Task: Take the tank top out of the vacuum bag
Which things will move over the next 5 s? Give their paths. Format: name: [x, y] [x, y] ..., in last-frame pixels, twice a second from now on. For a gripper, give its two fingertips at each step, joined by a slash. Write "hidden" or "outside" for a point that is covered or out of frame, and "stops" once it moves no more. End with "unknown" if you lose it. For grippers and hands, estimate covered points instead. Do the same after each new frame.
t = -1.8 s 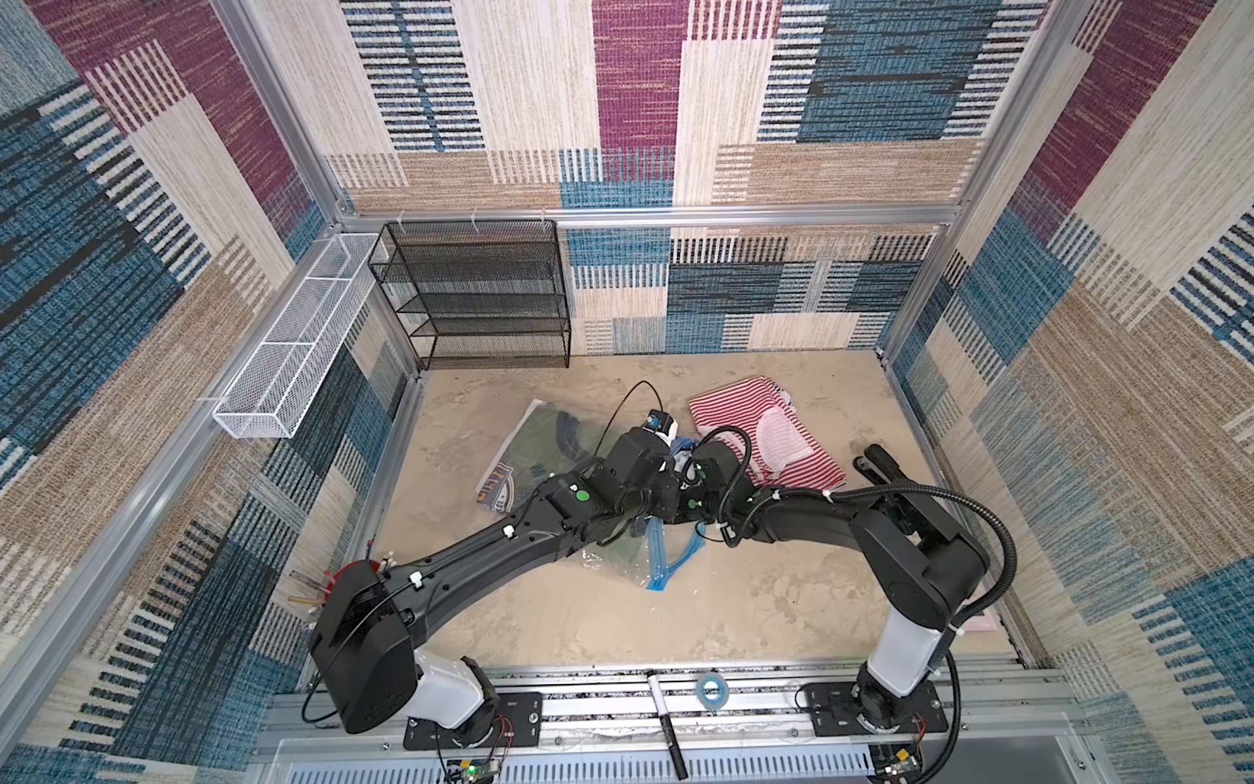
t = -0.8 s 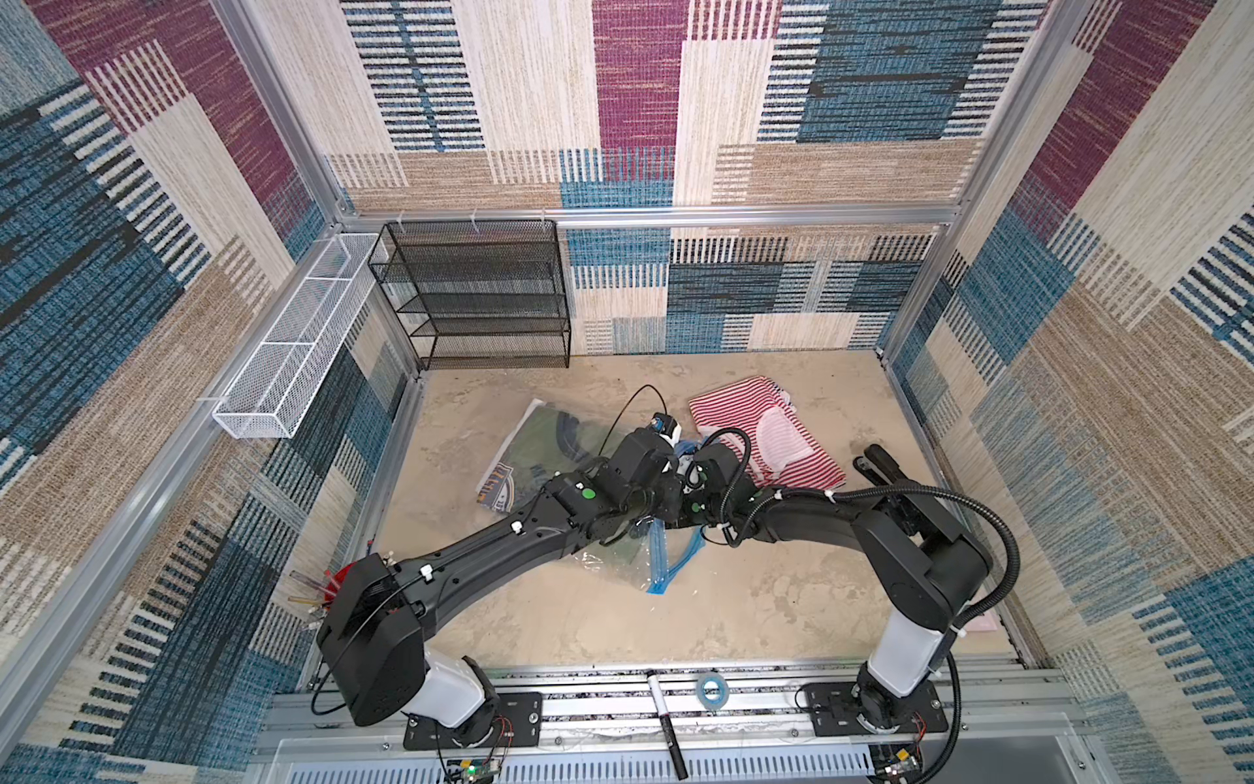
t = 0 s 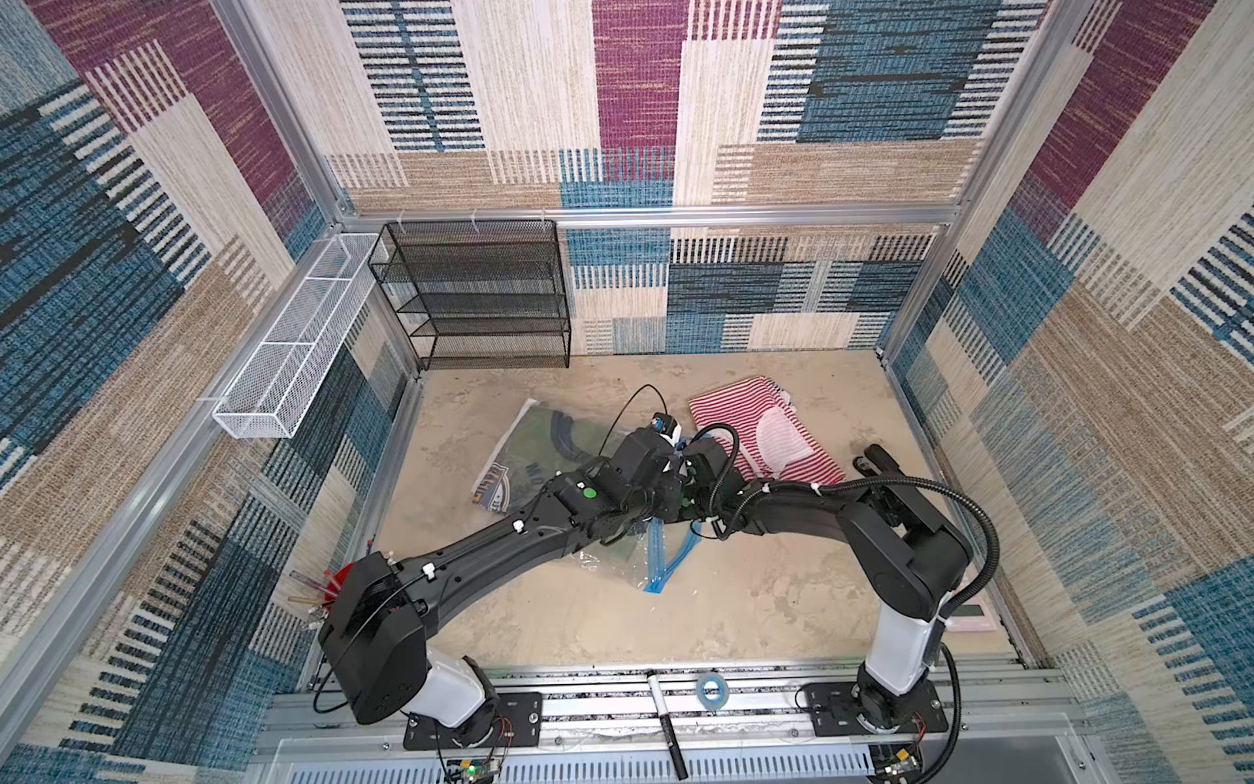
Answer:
robot's left gripper: [675, 483]/[676, 483] [679, 482]/[680, 482] [681, 482]/[682, 482] [675, 475]/[676, 475] [664, 465]/[665, 465] stops
robot's right gripper: [631, 508]/[651, 506] [627, 505]/[644, 503] [624, 500]/[637, 498] [630, 492]/[632, 491] [637, 489]/[638, 488] [644, 500]/[669, 497] [648, 492]/[670, 492] [640, 491]/[660, 494] stops

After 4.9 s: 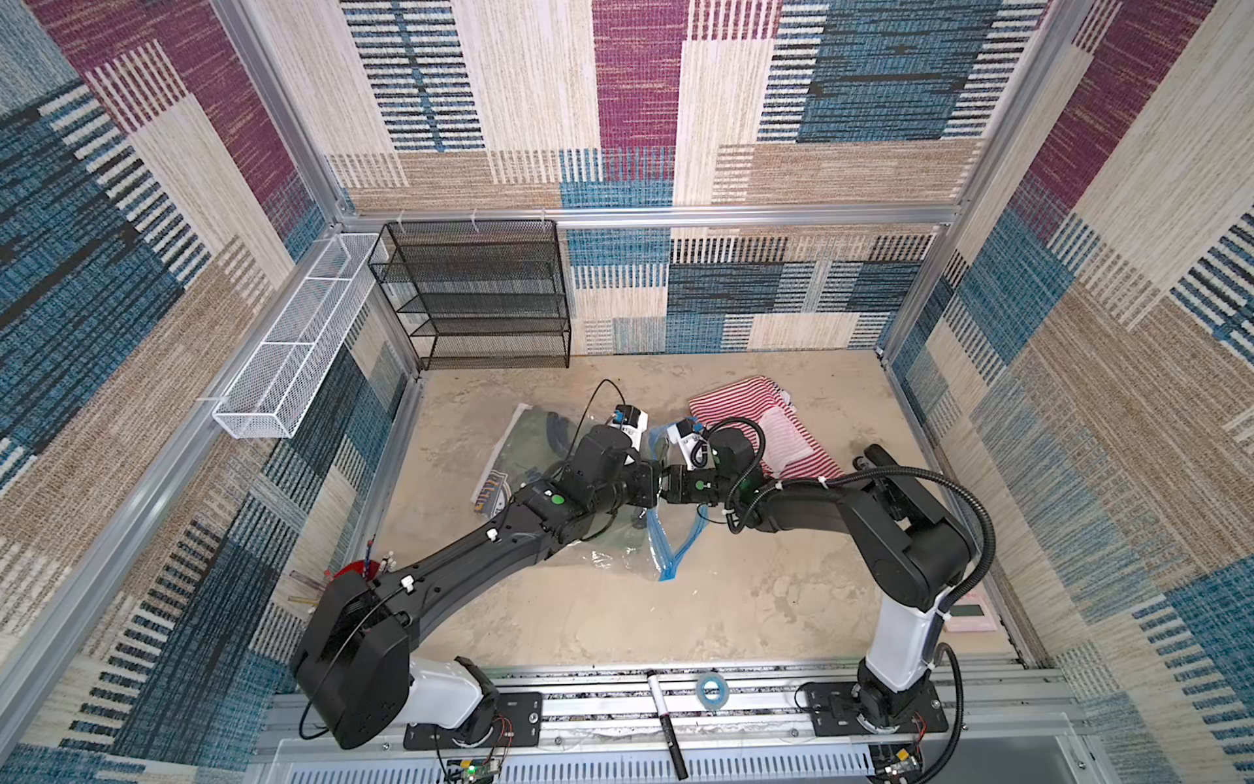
olive green tank top: [568, 480] [593, 488] [620, 498] [626, 502] [627, 504] [627, 503] [625, 500] [672, 494] [752, 441] [754, 412] [752, 380]
robot's left gripper: [658, 468]/[659, 468] [646, 461]/[647, 461] [638, 480]/[639, 480] [639, 483]/[640, 484] [639, 483]/[640, 483] [639, 483]/[640, 483] [636, 473]/[636, 473] [626, 472]/[627, 472] stops
robot's right gripper: [642, 482]/[644, 482] [650, 471]/[652, 471] [693, 493]/[695, 494] [679, 513]/[691, 514] [679, 522]/[697, 524] [663, 516]/[679, 517] [666, 494]/[667, 494] [692, 453]/[693, 454] [776, 351]/[777, 353] [787, 313]/[788, 315] [764, 304]/[766, 306]

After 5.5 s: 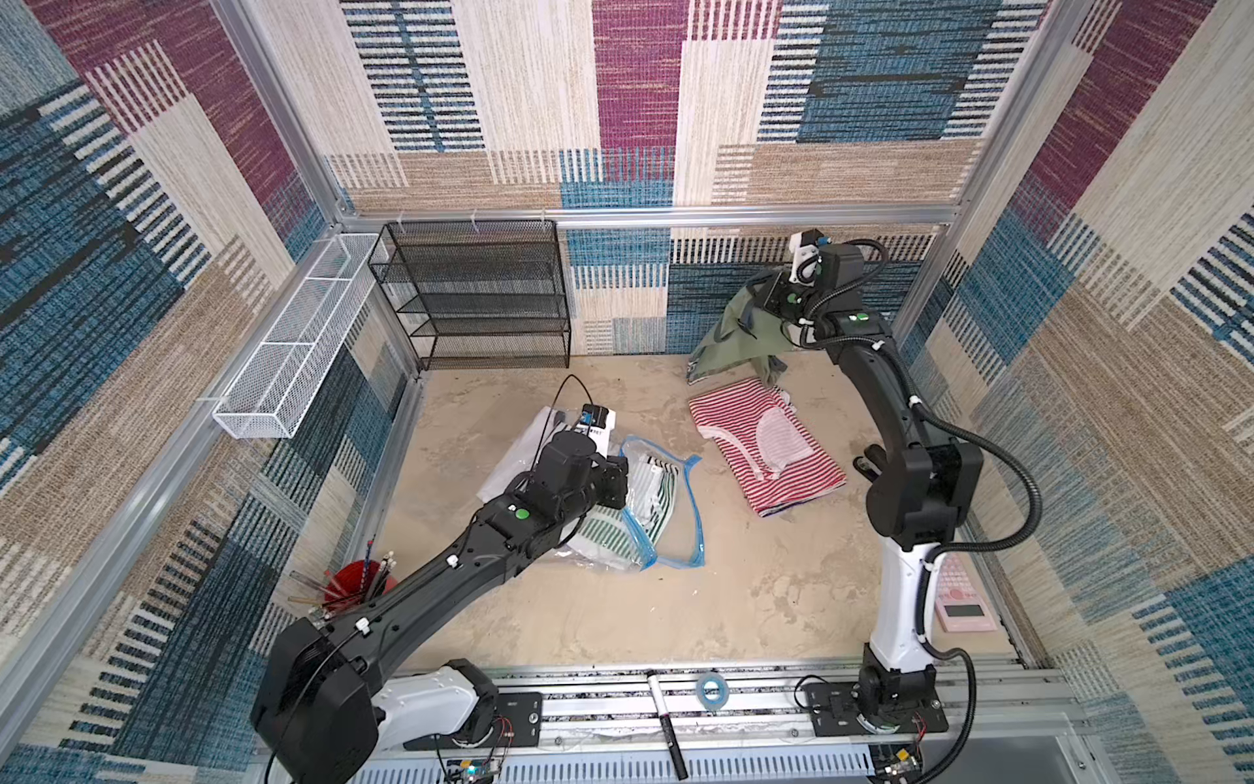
olive green tank top: [741, 341] [747, 374] [748, 394] [750, 414] [751, 423] [752, 427] [752, 430] [753, 433] [754, 433] [754, 431] [752, 412]
robot's left gripper: [625, 461]/[625, 461] [627, 463]/[628, 463] [626, 466]/[627, 466] [625, 468]/[626, 469] [622, 470]/[623, 470] [617, 475]/[617, 475] [613, 485]/[614, 485] stops
robot's right gripper: [750, 282]/[752, 283] [756, 336]/[758, 337] [775, 361]/[777, 362] [785, 401]/[787, 402] [795, 462]/[806, 469] [792, 428]/[832, 445] [734, 474]/[770, 471] [735, 487]/[766, 481] [743, 493]/[763, 489] [752, 488]/[754, 487] [762, 450]/[763, 450]

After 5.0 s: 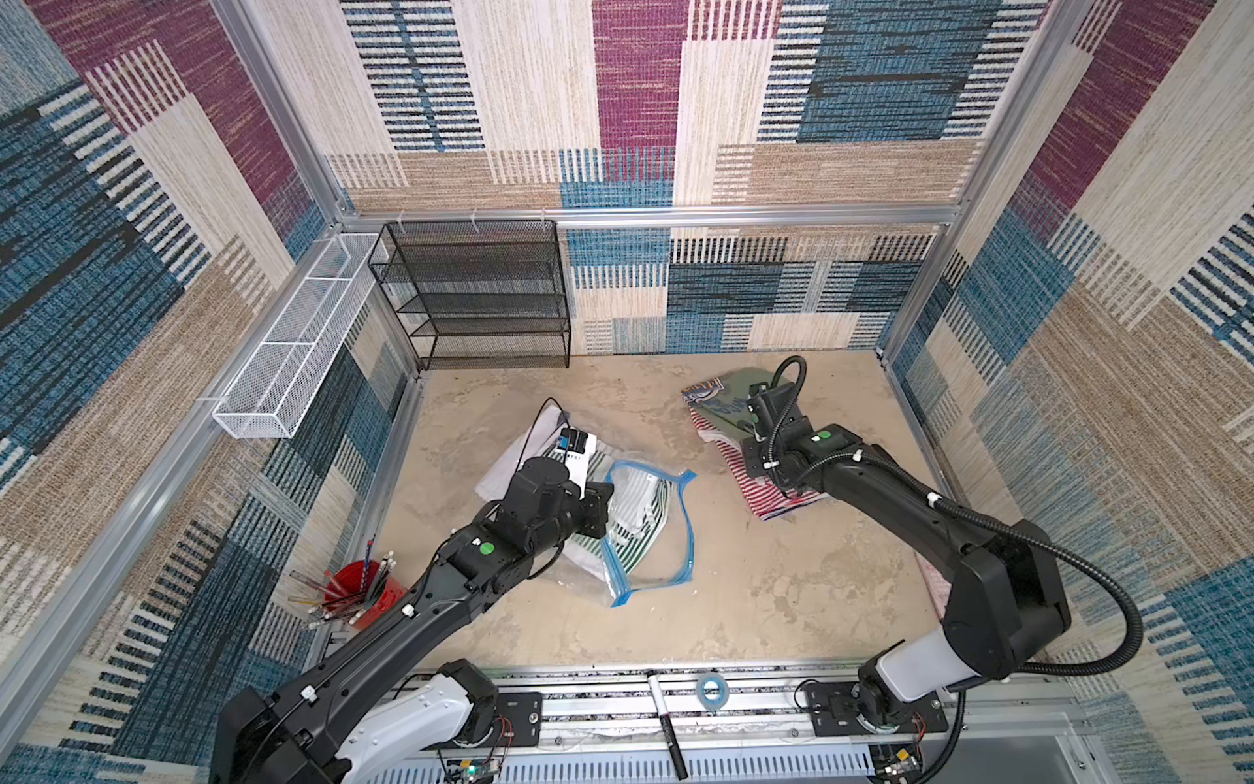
olive green tank top: [752, 412] [752, 439] stops
robot's left gripper: [611, 488]/[612, 488] [612, 487]/[613, 487] [613, 488]/[614, 488] [614, 489]/[615, 489] [614, 488]/[614, 488] [614, 488]/[614, 488] [616, 487]/[617, 487] [619, 476]/[620, 476] [632, 473]/[633, 473] [631, 414]/[632, 414] [651, 460]/[651, 461]
robot's right gripper: [762, 450]/[763, 450] [751, 484]/[777, 478] [824, 472]/[847, 482] [819, 470]/[833, 476] [819, 446]/[822, 447] [850, 454]/[885, 463] [780, 475]/[809, 484] [736, 488]/[761, 494] [748, 461]/[779, 468] [696, 485]/[718, 490] [685, 485]/[706, 489]

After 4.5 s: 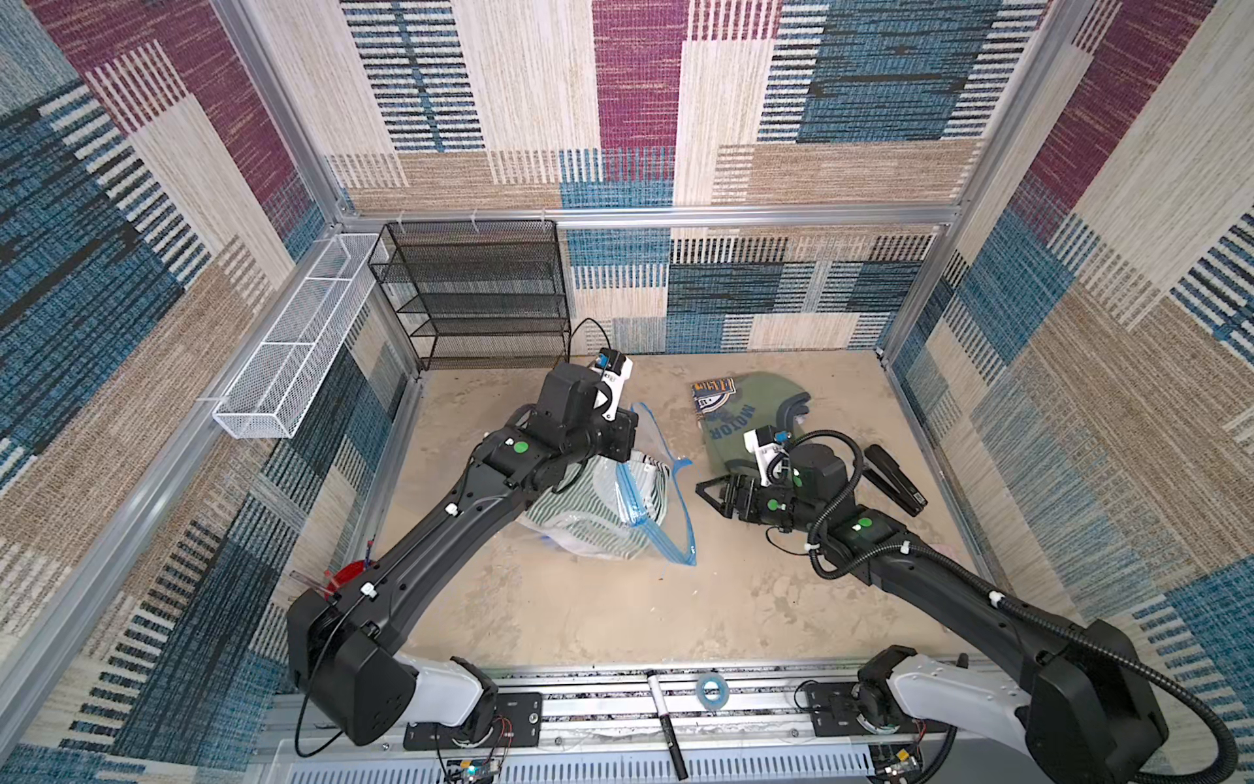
robot's left gripper: [634, 419]/[635, 419] [648, 455]/[649, 456] [652, 476]/[653, 476] [661, 457]/[662, 458] [655, 478]/[656, 478] stops
robot's right gripper: [698, 488]/[720, 493] [685, 483]/[706, 487] [666, 496]/[682, 500] [662, 503]/[677, 507] [655, 498]/[668, 503] [651, 496]/[663, 501] [647, 495]/[659, 499] [646, 492]/[647, 492] [646, 489]/[647, 489] [644, 499]/[654, 501] [651, 493]/[661, 495]

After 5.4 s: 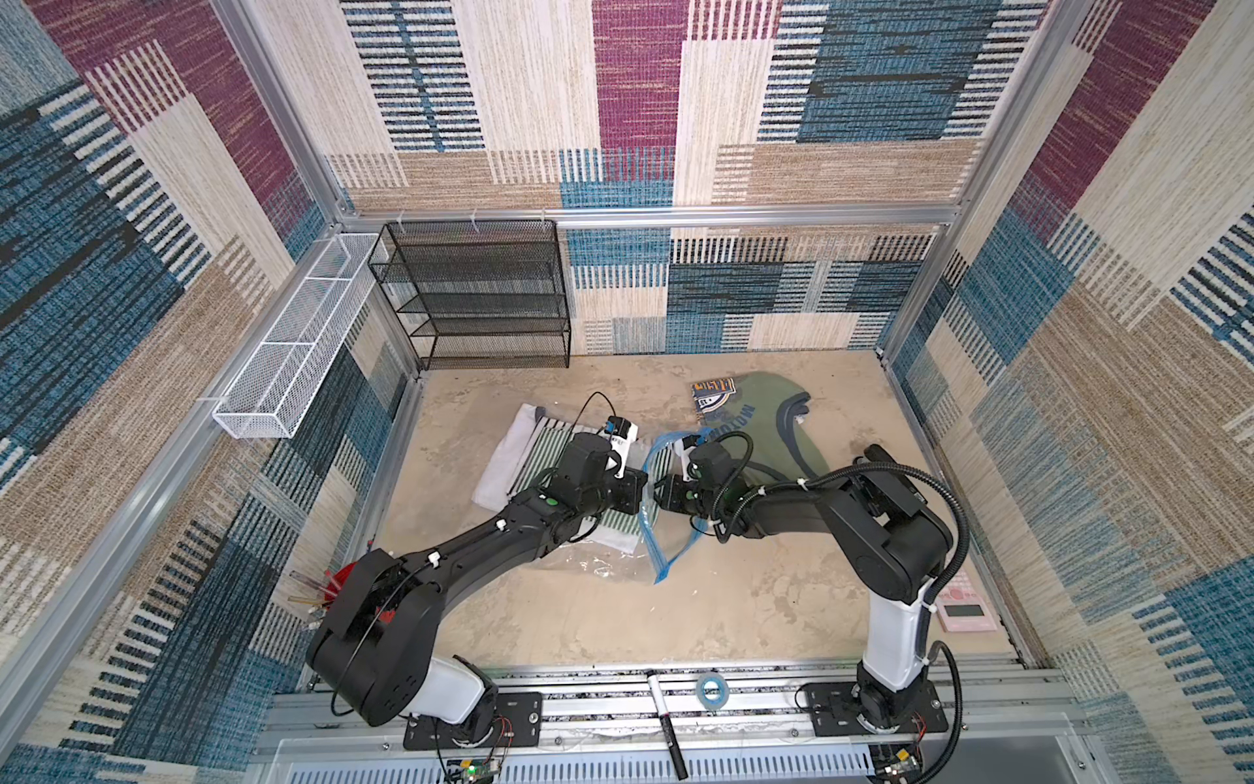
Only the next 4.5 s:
robot's right gripper: [650, 490]/[661, 492] [639, 492]/[649, 494] [630, 488]/[641, 490] [633, 484]/[635, 484] [634, 485]/[644, 485] [641, 487]/[655, 488] [636, 482]/[651, 483] [630, 482]/[644, 483] [634, 483]/[636, 483] [634, 472]/[636, 472]

